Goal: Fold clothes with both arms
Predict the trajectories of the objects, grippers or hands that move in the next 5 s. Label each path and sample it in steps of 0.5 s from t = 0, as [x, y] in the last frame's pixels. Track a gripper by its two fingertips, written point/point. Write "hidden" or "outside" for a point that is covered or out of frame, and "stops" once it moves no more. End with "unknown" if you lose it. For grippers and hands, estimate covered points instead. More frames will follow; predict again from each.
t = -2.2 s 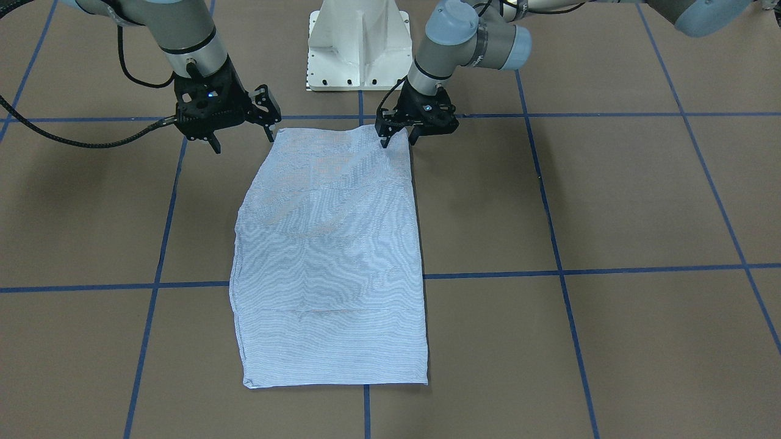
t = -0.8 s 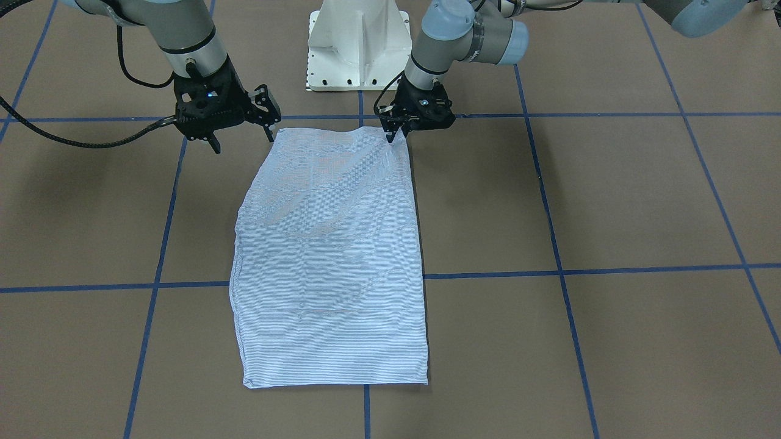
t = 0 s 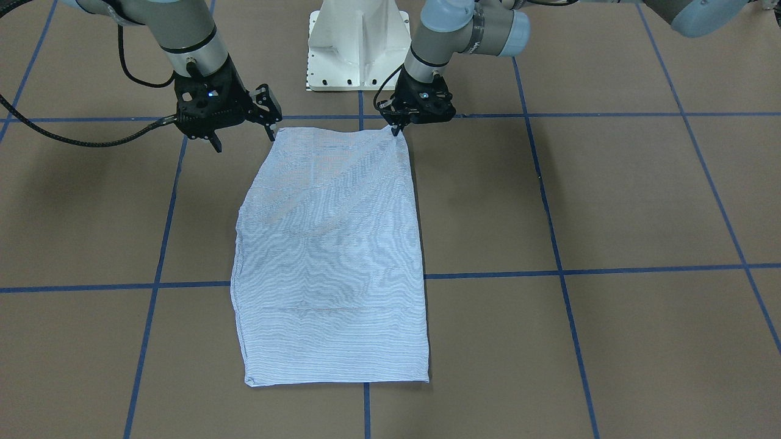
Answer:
robot's right gripper: [276, 138]/[228, 147] [301, 130]/[256, 134] [304, 130]/[264, 125] [301, 133]/[265, 125] [305, 136]/[270, 127] [305, 139]/[271, 128] [309, 141]/[275, 130] [308, 144]/[274, 132] [308, 144]/[273, 132] [308, 143]/[273, 132] [304, 143]/[280, 135]

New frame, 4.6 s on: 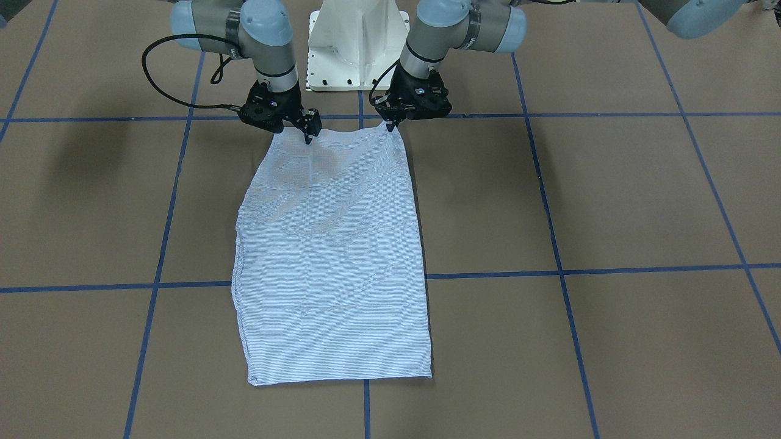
light blue striped garment: [333, 257] [333, 256] [333, 255] [333, 254] [333, 237] [333, 200] [336, 179] [341, 172] [345, 165] [348, 171] [349, 186]
robot's left gripper: [390, 130]/[390, 130] [391, 130]/[390, 131] [391, 131]/[391, 131] [390, 130]/[390, 130] [389, 116]/[389, 116] [396, 86]/[395, 86] [404, 39]/[403, 39] [405, 16]/[405, 16] [412, 46]/[411, 46] [416, 96]/[415, 96] [416, 146]/[415, 146]
robot's right gripper: [307, 143]/[274, 132] [302, 143]/[283, 137] [298, 143]/[291, 140] [303, 139]/[301, 138] [306, 124]/[304, 124] [309, 84]/[306, 83] [311, 39]/[308, 38] [308, 33]/[306, 32] [299, 74]/[297, 73] [302, 114]/[299, 113] [309, 153]/[307, 153]

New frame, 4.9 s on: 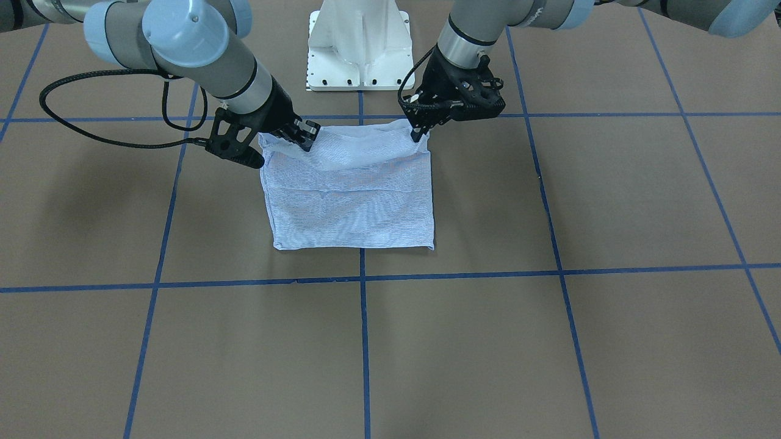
robot's left gripper: [416, 138]/[415, 138] [420, 181]/[419, 181] [424, 192]/[423, 192] [419, 197]/[415, 198] [448, 197]/[412, 204] [477, 188]/[437, 195] [485, 180]/[444, 187] [487, 179]/[446, 185] [488, 179]/[447, 186] [507, 187]/[465, 193] [592, 204]/[544, 203]
robot's right gripper: [308, 147]/[306, 146] [311, 185]/[308, 184] [317, 209]/[314, 209] [320, 213]/[315, 212] [330, 217]/[300, 210] [349, 200]/[306, 196] [359, 203]/[317, 205] [374, 235]/[332, 238] [367, 267]/[322, 271] [304, 287]/[253, 294] [165, 269]/[103, 282]

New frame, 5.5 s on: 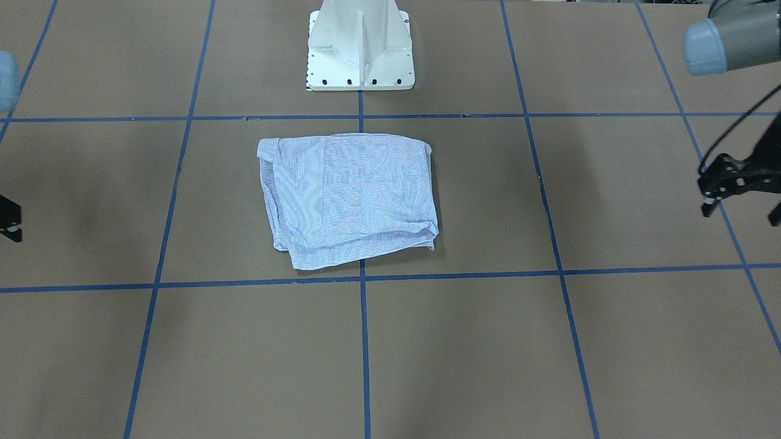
robot's left gripper: [764, 223]/[703, 214] outside outside outside outside outside stops
robot's right gripper: [21, 239]/outside outside outside outside outside outside outside outside outside stops

